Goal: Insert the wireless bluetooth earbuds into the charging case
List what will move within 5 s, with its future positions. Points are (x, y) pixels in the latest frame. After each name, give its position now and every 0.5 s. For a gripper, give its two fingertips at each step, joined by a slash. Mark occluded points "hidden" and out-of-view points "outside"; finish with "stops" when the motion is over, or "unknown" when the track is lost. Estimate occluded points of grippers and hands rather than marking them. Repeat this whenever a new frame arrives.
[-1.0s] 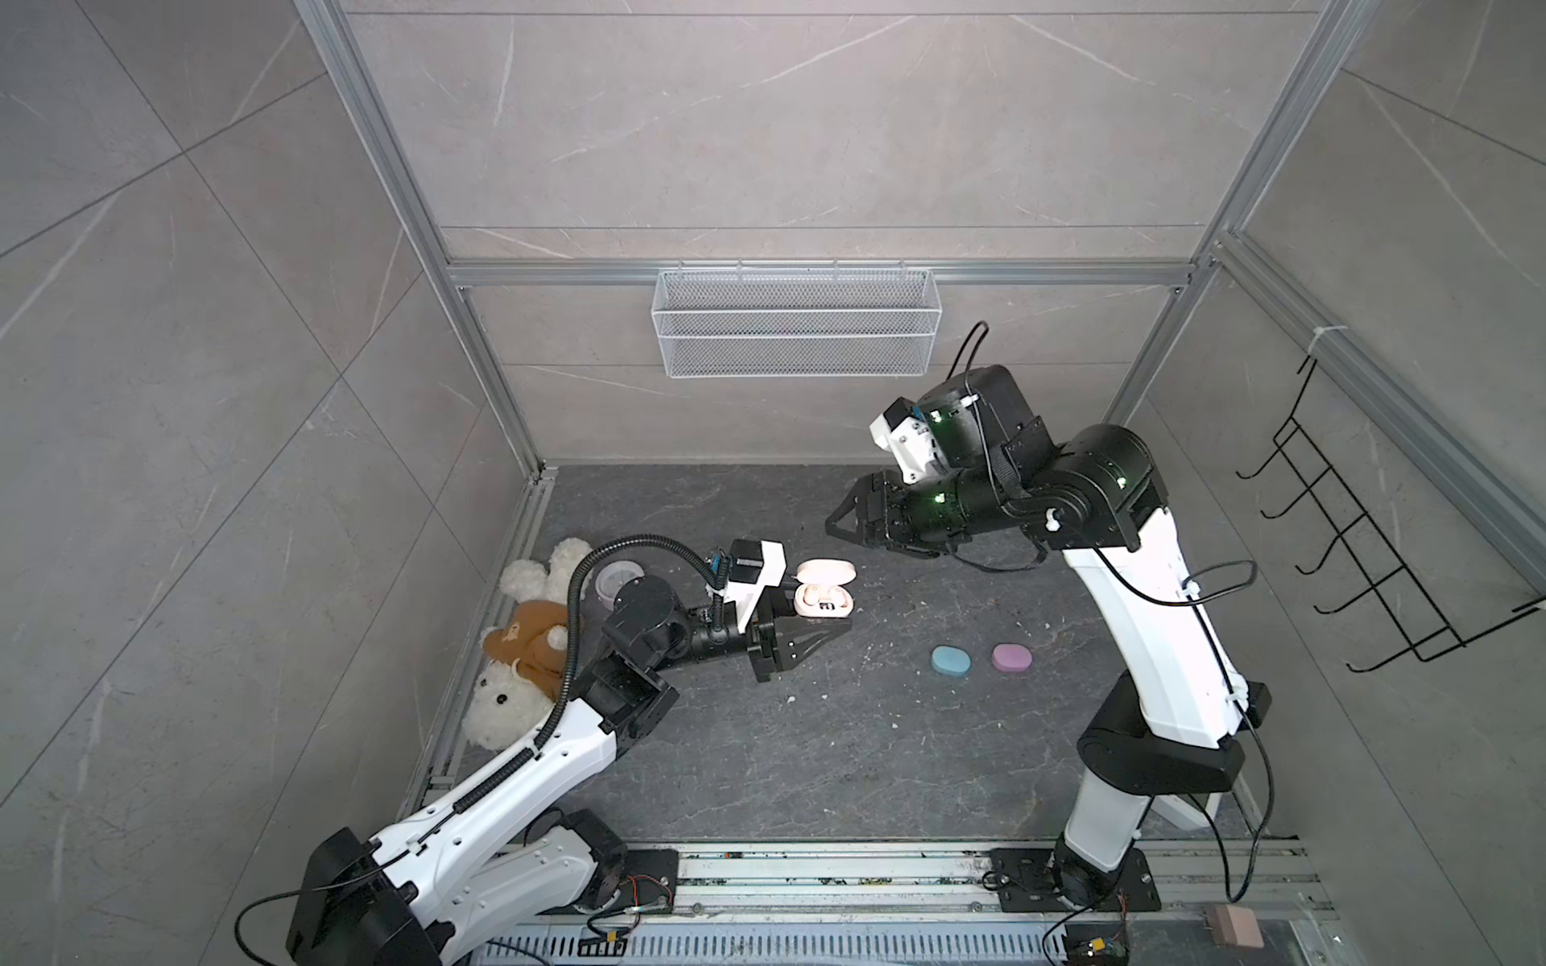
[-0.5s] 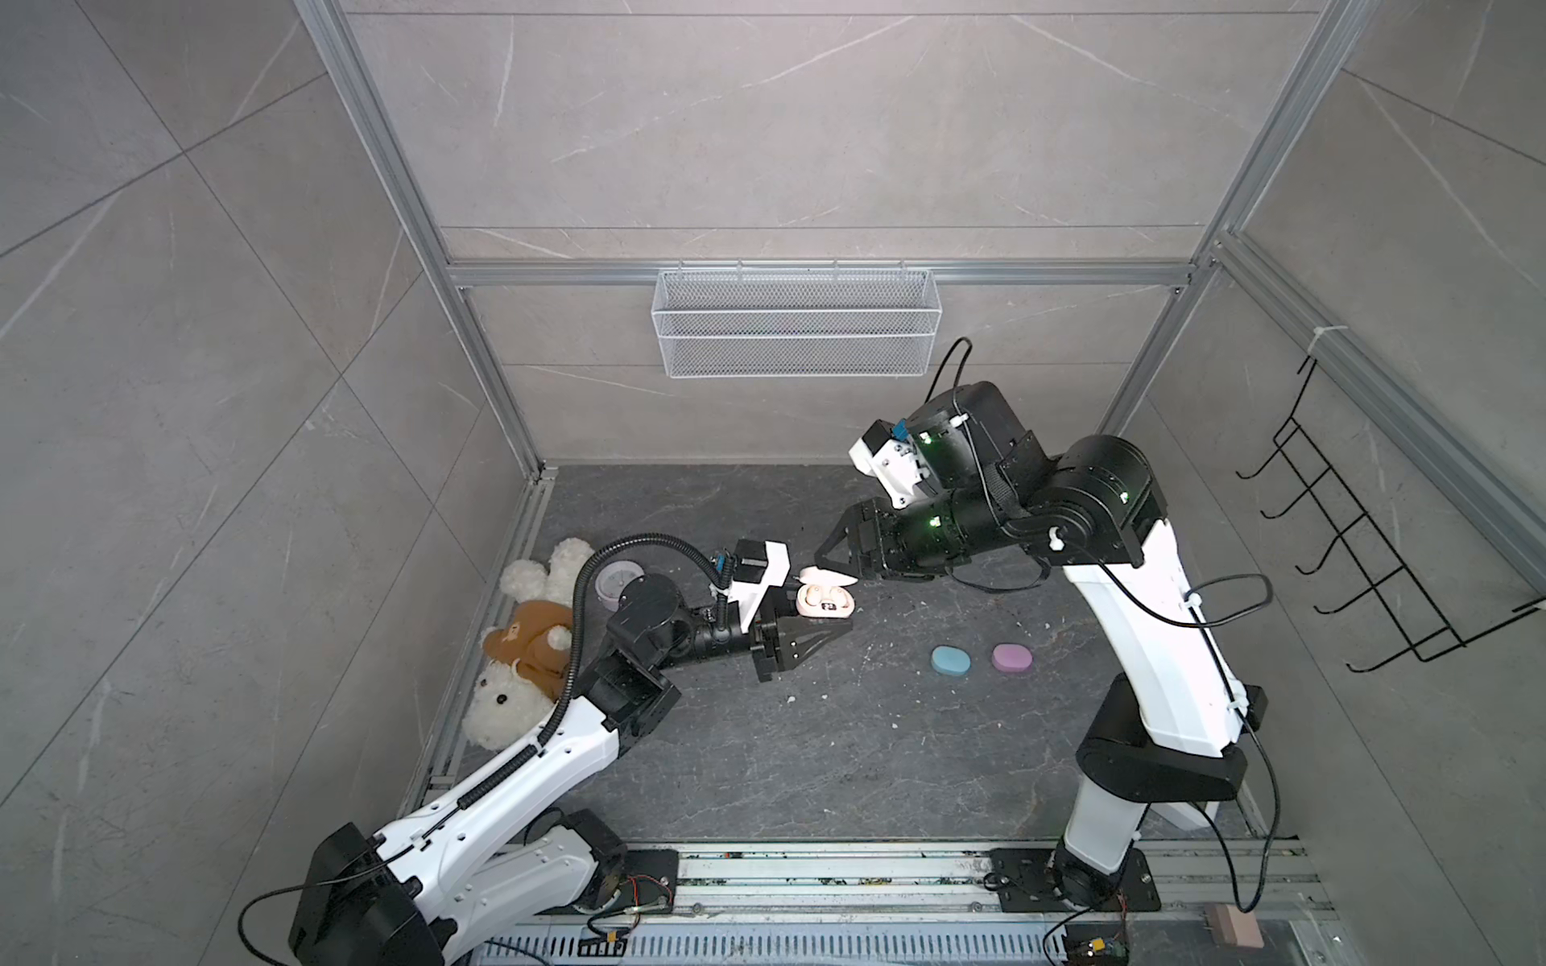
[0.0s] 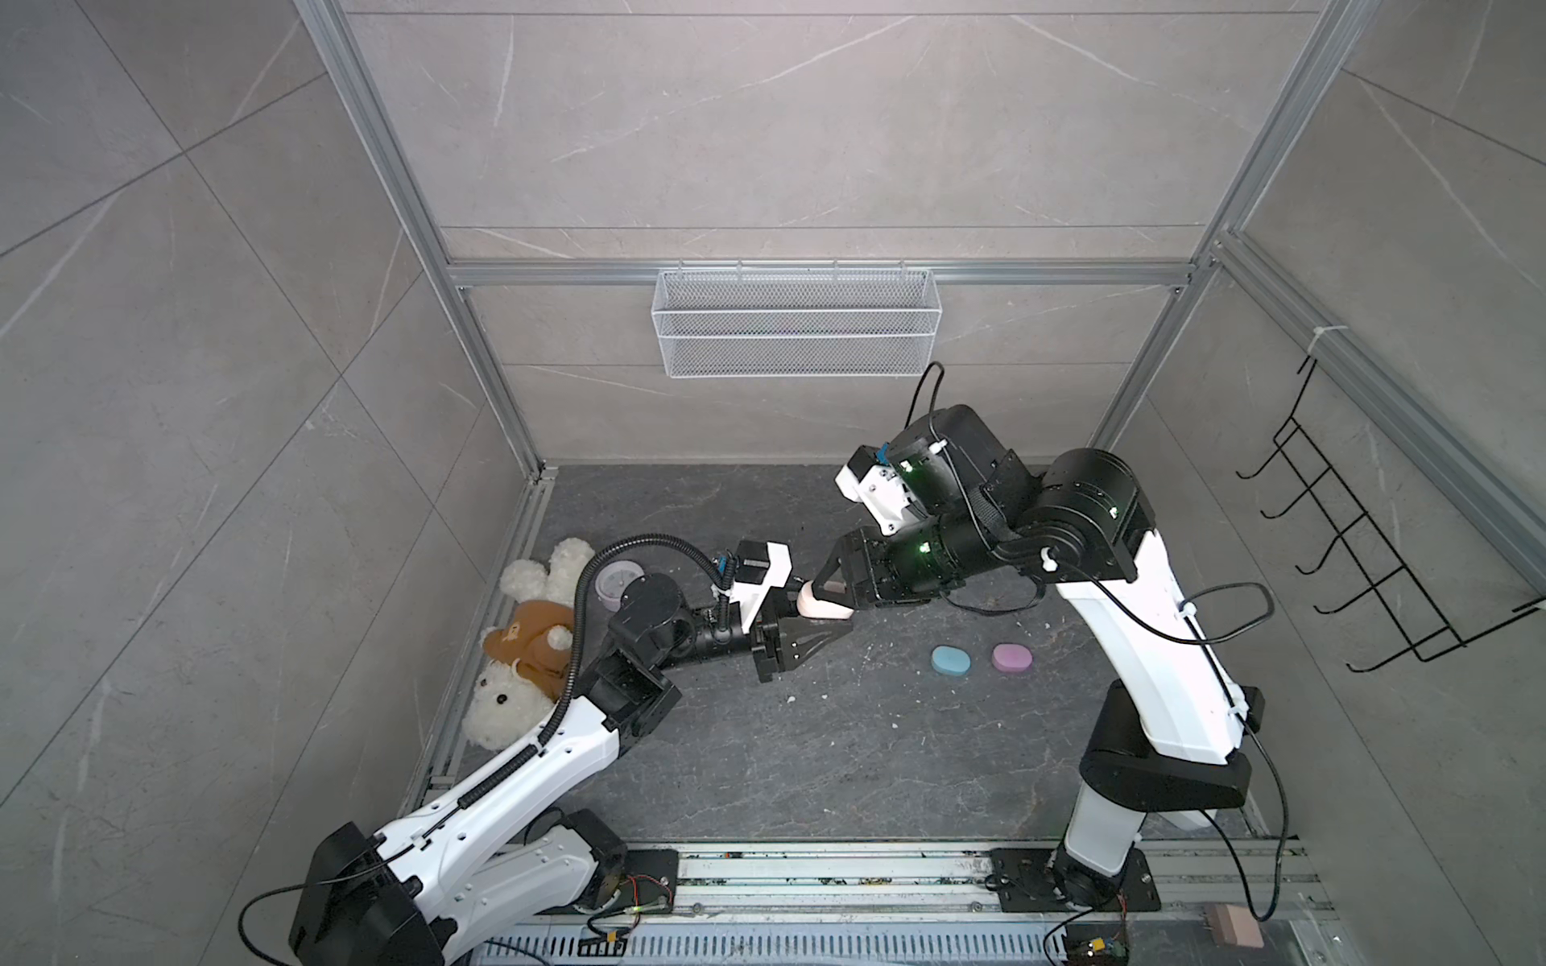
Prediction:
pale pink earbud charging case: (824, 599) (828, 613) (832, 622) (833, 623) (833, 623) (841, 626) (861, 637) (888, 653) (893, 667) (886, 676) (886, 679)
robot's left gripper: (842, 593)/(850, 623) (843, 603)/(851, 633) (844, 616)/(852, 646) (843, 615)/(851, 646) (843, 615)/(851, 645) (842, 613)/(852, 650) (796, 595)/(832, 659) (749, 611)/(802, 647) (746, 634)/(799, 663) stops
robot's right gripper: (815, 592)/(846, 590) (817, 584)/(871, 589) (807, 613)/(866, 621) (802, 616)/(853, 624) (805, 620)/(849, 627) (806, 620)/(849, 627) (856, 620)/(898, 630) (877, 646)/(917, 652) (864, 660)/(901, 663) (866, 676)/(902, 678) (864, 678)/(913, 681)

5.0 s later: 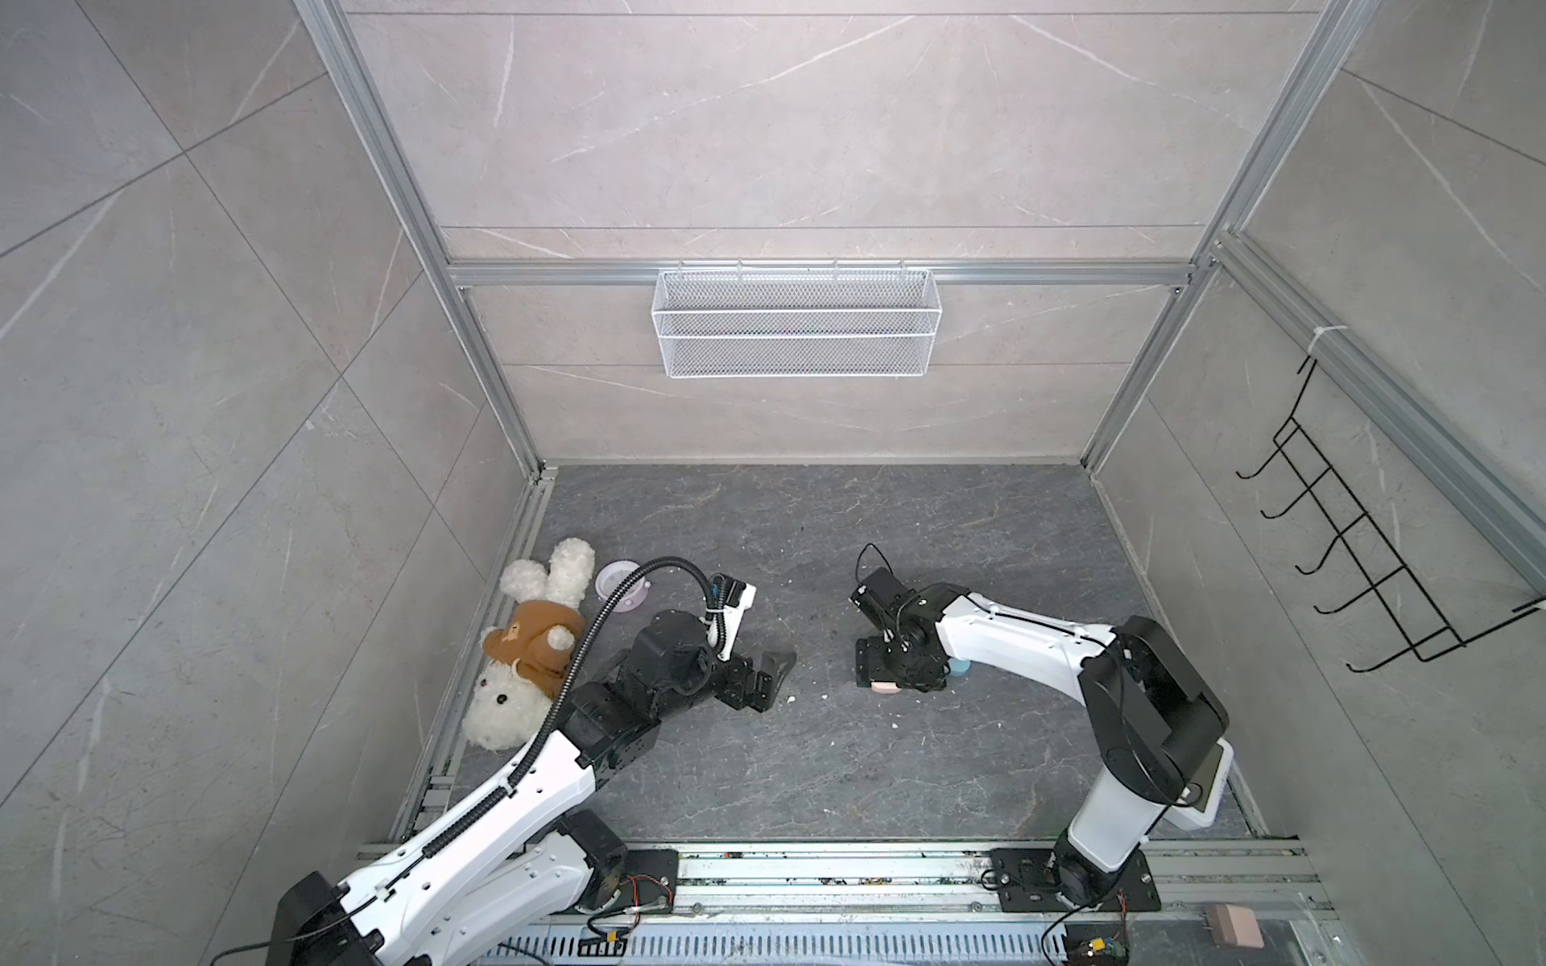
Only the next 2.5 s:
robot's left gripper: (737, 628)/(792, 655) (656, 584)/(719, 596) (601, 608)/(666, 610) (587, 614)/(648, 610) stops
robot's right gripper: (864, 677)/(915, 680) (897, 602)/(960, 604) (977, 587)/(1042, 594) (986, 572)/(1049, 578) (1010, 557)/(1073, 570) (1017, 557)/(1079, 573)

